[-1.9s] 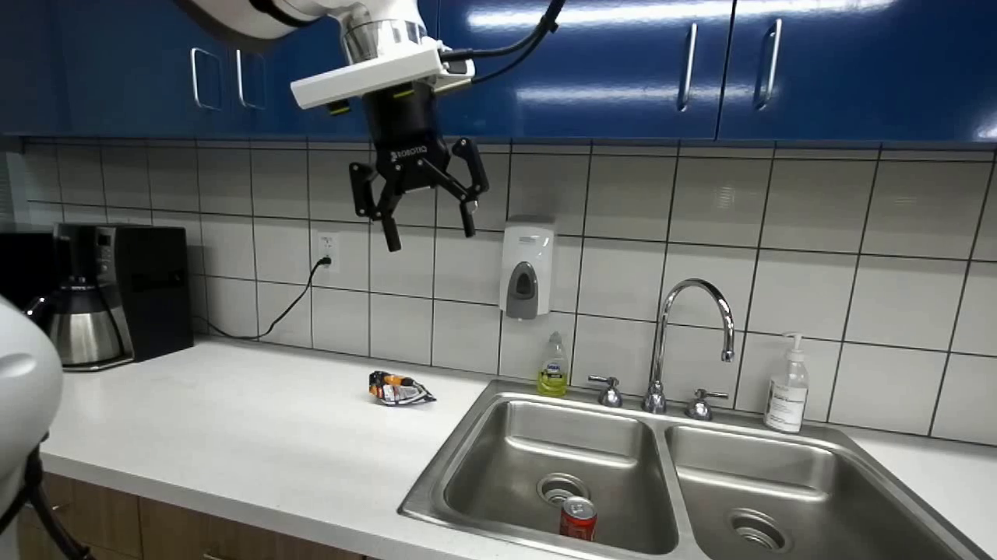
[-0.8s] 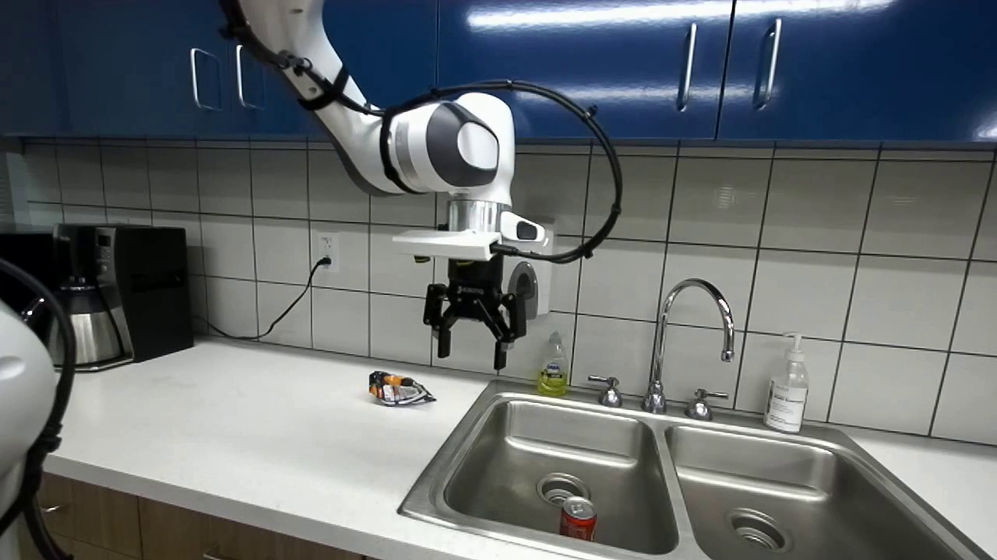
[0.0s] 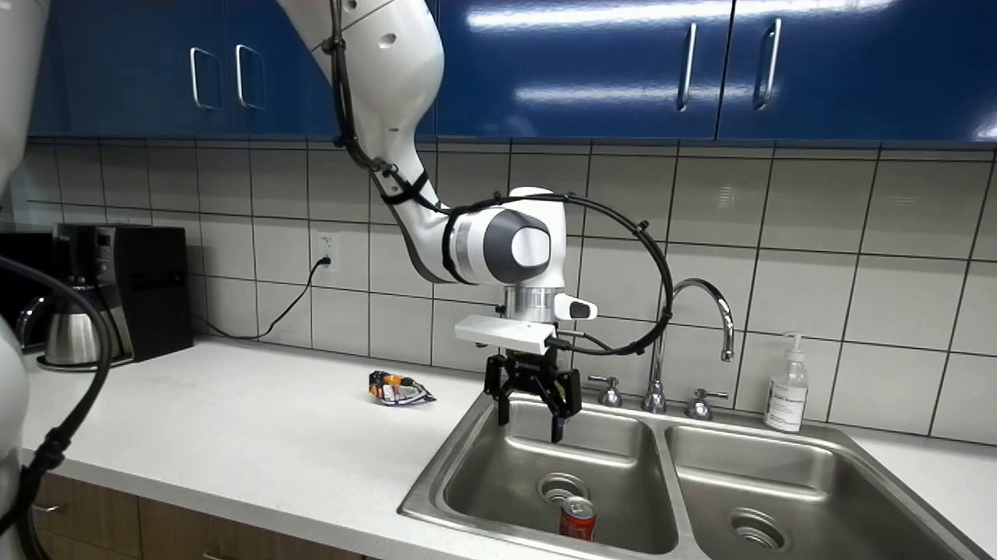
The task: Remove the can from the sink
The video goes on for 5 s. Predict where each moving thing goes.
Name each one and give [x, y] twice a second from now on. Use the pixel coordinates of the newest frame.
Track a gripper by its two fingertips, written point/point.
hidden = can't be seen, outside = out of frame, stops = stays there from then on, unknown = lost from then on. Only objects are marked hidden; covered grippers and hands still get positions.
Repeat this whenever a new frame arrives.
gripper: [556, 439]/[505, 425] [561, 444]/[509, 431] [559, 446]/[508, 433] [569, 463]/[521, 446] [583, 487]/[537, 466] [593, 510]/[547, 487] [602, 518]/[557, 494] [602, 524]/[557, 500] [598, 534]/[553, 510] [598, 541]/[553, 515] [593, 543]/[558, 523]

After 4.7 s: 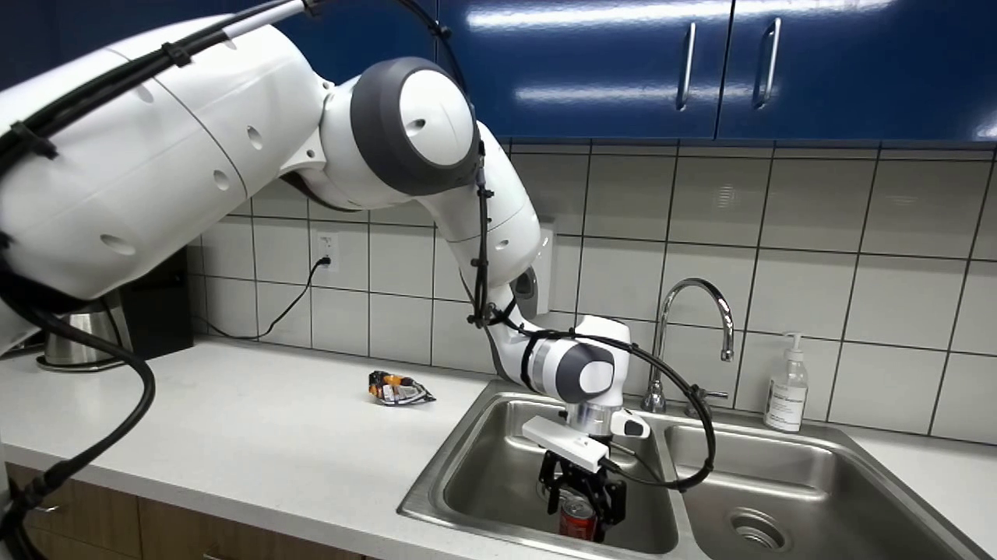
red soda can: [576, 529] [575, 528] [573, 523] [574, 491] [564, 462] [537, 444] [497, 428] [456, 416] [415, 407] [385, 412] [369, 423]
gripper: [598, 542]/[553, 516] [590, 543]/[560, 525] [589, 538]/[560, 521] [593, 499]/[563, 483] [581, 467]/[551, 454] [556, 445]/[523, 437] [515, 428]/[481, 425] [475, 412]/[440, 414] [431, 398]/[397, 403] [402, 403]/[367, 409] [386, 415]/[353, 422]

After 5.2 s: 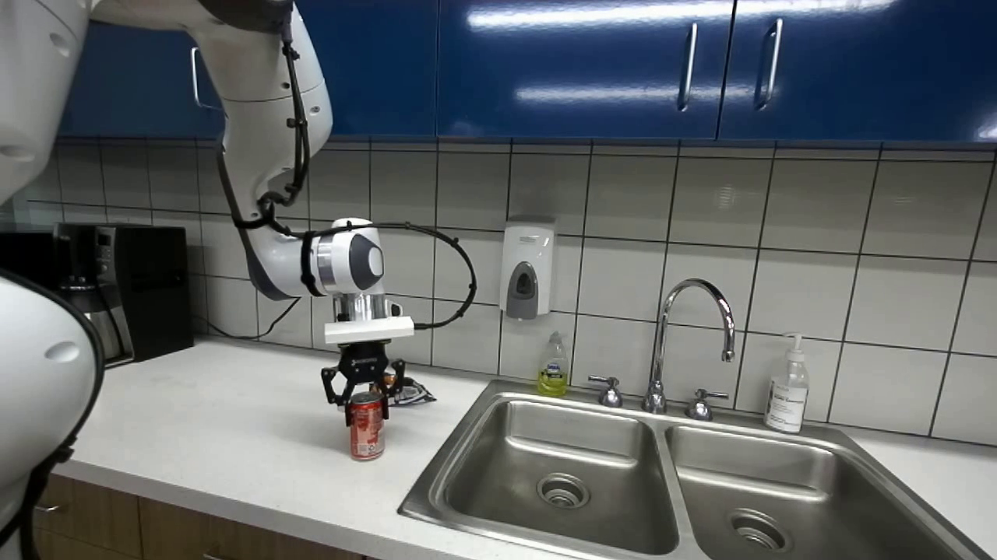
gripper: [384, 417]/[351, 424] [384, 419]/[351, 425] [395, 407]/[346, 417] [403, 389]/[355, 398] [407, 373]/[359, 381] [425, 375]/[375, 381] [456, 390]/[402, 394] [471, 409]/[414, 407] [480, 421]/[422, 416] stops

